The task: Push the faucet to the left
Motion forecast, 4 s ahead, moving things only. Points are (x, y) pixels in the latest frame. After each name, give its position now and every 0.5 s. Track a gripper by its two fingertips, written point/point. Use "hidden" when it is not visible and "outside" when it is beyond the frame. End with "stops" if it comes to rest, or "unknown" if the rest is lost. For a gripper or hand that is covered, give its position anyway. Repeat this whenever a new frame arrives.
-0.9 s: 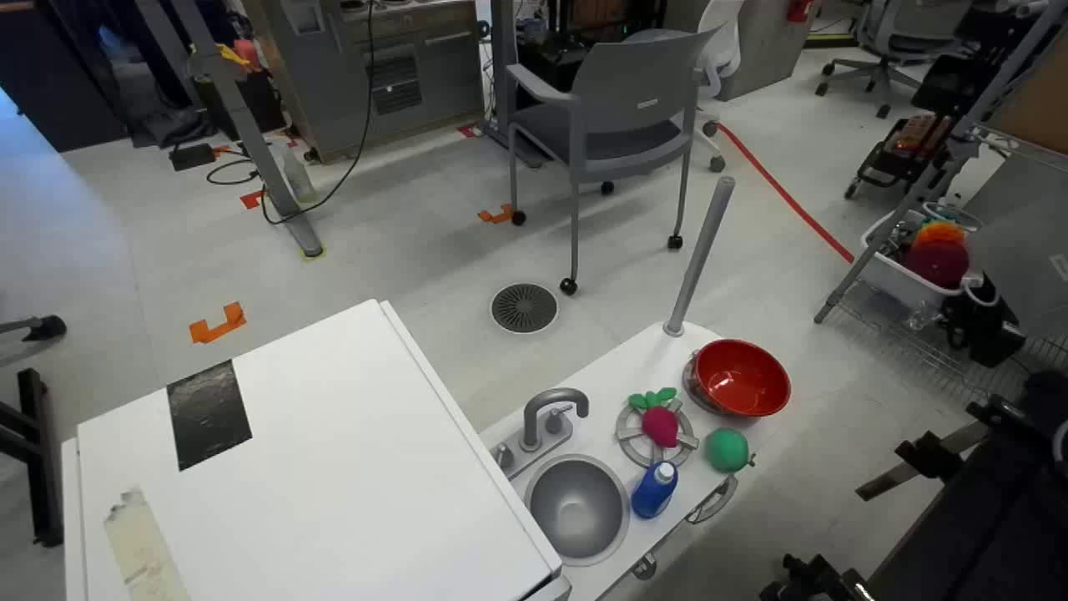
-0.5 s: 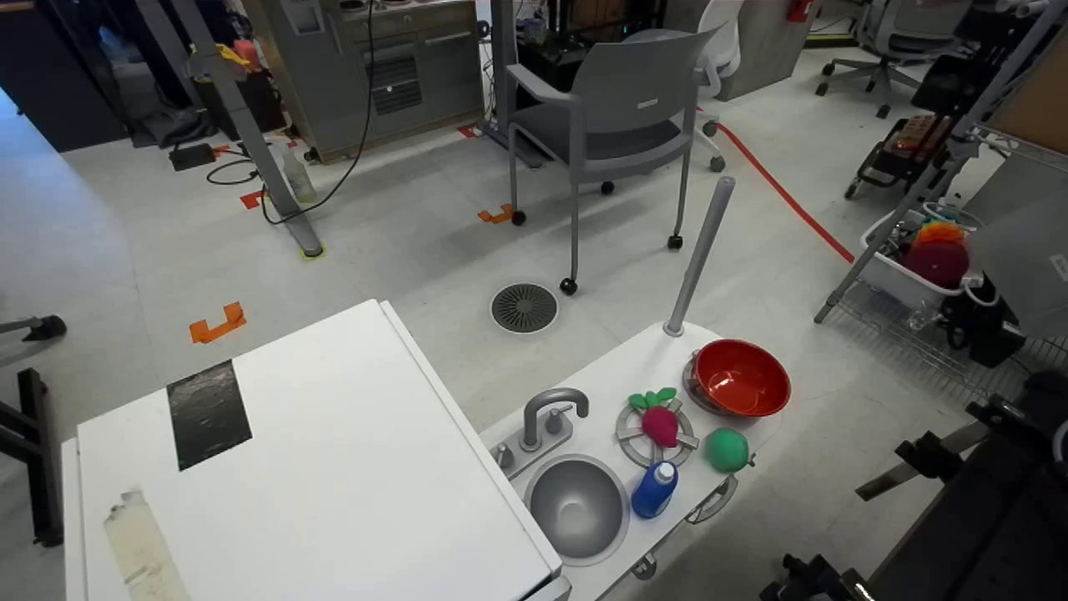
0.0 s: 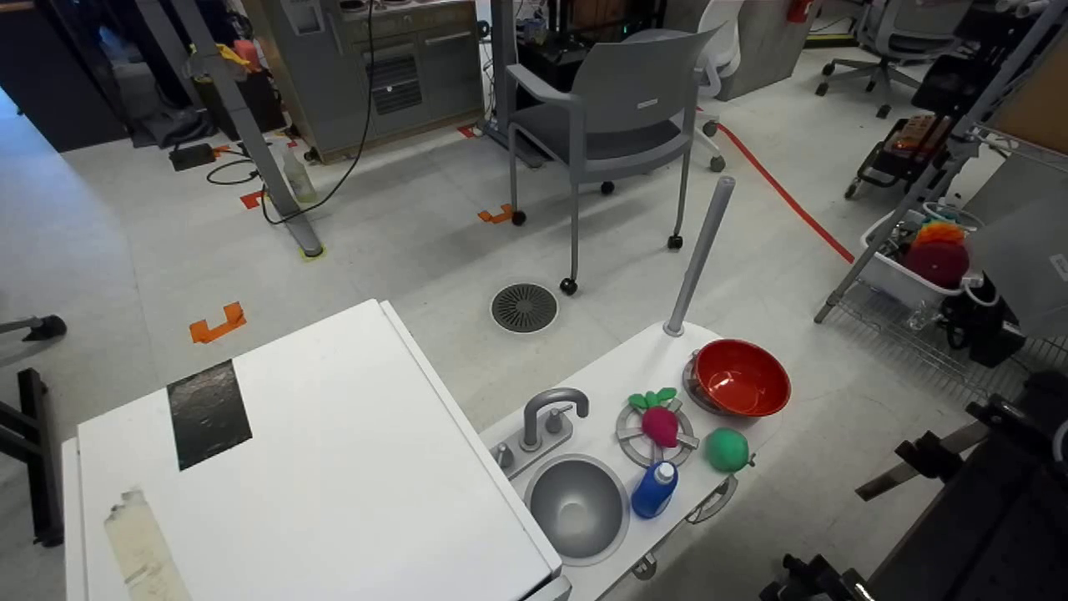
gray curved faucet spout: (549, 411) (549, 411) (549, 411) (549, 411) (549, 411) (549, 411) (549, 413) (545, 427) (537, 441)
gripper: outside outside (952, 226)/(892, 281) (775, 333)/(709, 364) (686, 379)/(636, 412) (609, 382)/(569, 419) (580, 401)/(548, 446) (568, 435)/(541, 489) (547, 461)/(518, 521)

